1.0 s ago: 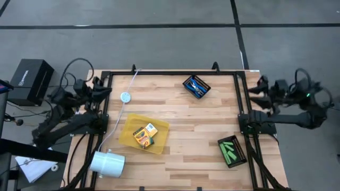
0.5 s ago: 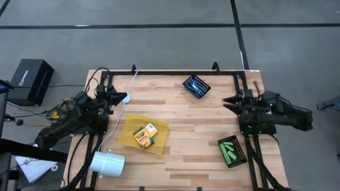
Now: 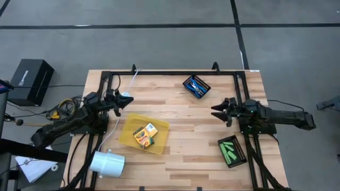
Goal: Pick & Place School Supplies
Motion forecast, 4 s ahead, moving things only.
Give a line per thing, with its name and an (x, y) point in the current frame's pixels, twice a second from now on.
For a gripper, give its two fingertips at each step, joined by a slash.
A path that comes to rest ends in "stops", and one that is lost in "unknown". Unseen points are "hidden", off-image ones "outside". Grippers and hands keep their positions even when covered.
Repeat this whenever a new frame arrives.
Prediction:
robot's left gripper: (134, 98)/(134, 99) (136, 102)/(137, 103) (129, 116)/(128, 117) (124, 123)/(123, 123) (124, 123)/(123, 124) (124, 123)/(123, 124) (129, 125)/(128, 126) (133, 127)/(132, 128) (134, 128)/(134, 129)
robot's right gripper: (211, 113)/(211, 108) (209, 116)/(210, 111) (210, 126)/(209, 119) (210, 131)/(209, 125) (210, 130)/(210, 128) stops

